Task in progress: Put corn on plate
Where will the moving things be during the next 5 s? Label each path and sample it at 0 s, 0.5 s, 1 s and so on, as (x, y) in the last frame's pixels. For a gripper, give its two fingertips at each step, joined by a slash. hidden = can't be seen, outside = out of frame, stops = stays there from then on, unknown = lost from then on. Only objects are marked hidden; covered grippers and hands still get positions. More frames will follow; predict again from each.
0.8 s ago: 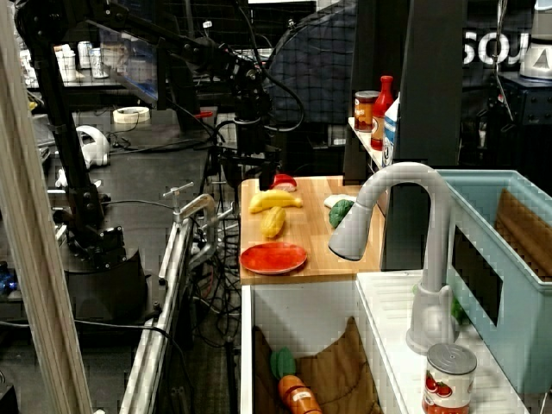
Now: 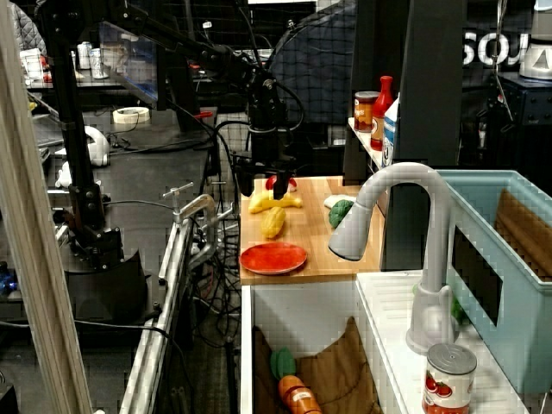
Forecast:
yellow toy corn: (273, 223) (274, 222) (274, 221) (286, 217) (285, 218) (285, 218) (285, 218) (284, 218) (280, 217) (278, 208) (263, 185)
black robot gripper: (247, 196)/(278, 199) (249, 203)/(278, 206) (241, 211)/(269, 214) (238, 215)/(269, 216) (243, 206)/(274, 208) (247, 198)/(280, 199) (257, 204)/(289, 206) (265, 213)/(296, 215) (264, 217)/(293, 219) (262, 212)/(291, 215) (248, 189)/(277, 195)

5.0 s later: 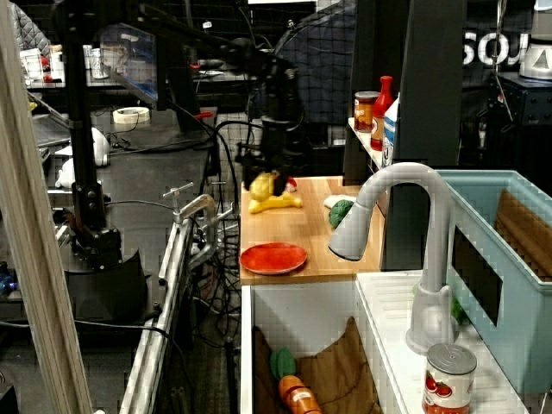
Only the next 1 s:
yellow toy corn: (263, 185) (231, 207) (241, 222)
black robot gripper: (248, 189)/(277, 195) (217, 209)/(246, 215) (227, 222)/(256, 231)

